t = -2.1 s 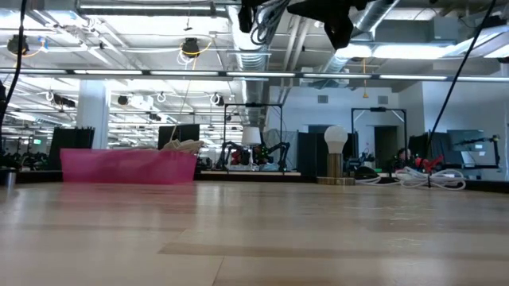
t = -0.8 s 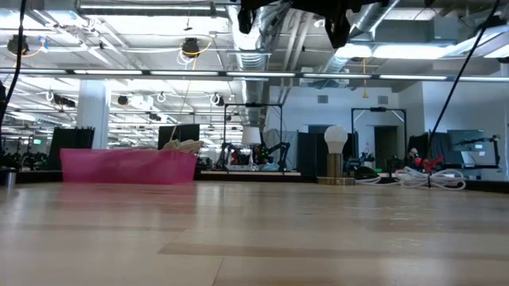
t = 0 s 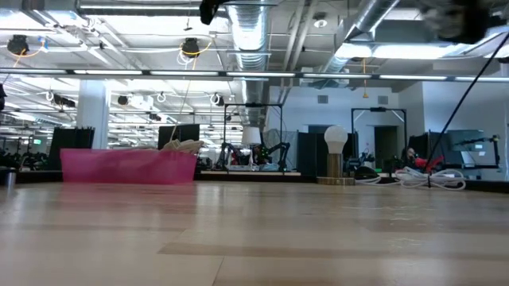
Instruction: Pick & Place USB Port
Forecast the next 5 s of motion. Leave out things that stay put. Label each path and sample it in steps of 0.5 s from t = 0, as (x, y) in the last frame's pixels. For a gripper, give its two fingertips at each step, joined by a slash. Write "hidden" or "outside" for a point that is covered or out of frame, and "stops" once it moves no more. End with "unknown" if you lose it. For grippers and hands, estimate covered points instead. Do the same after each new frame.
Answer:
coiled gray USB cable: (440, 13) (489, 21) hidden hidden hidden hidden hidden hidden hidden hidden hidden
robot's left gripper: outside (250, 1)/outside (250, 1)/outside (250, 1)/outside (250, 1)/outside outside outside outside outside outside outside
robot's right gripper: outside outside outside outside outside outside (437, 6)/(434, 16) outside outside outside outside

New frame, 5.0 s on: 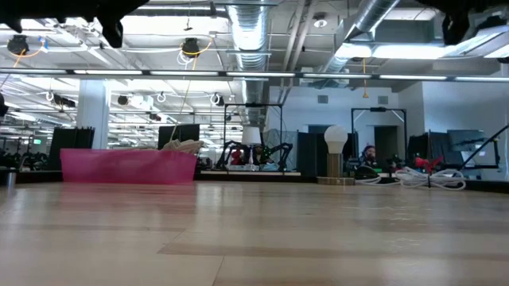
robot's left gripper: outside (148, 16)/(147, 14) (120, 15)/(119, 13) (124, 34)/(123, 31) (136, 64)/(135, 61) (139, 73)/(138, 71) (139, 75)/(138, 73) (138, 76)/(138, 74) (140, 83)/(139, 81) stops
robot's right gripper: outside outside (426, 3)/(426, 4) (425, 7)/(425, 7) (418, 31)/(418, 31) (412, 58)/(412, 58) (406, 90)/(406, 90) (406, 65)/(406, 65) (437, 42)/(437, 42) (479, 47)/(479, 47) (479, 53)/(478, 54)

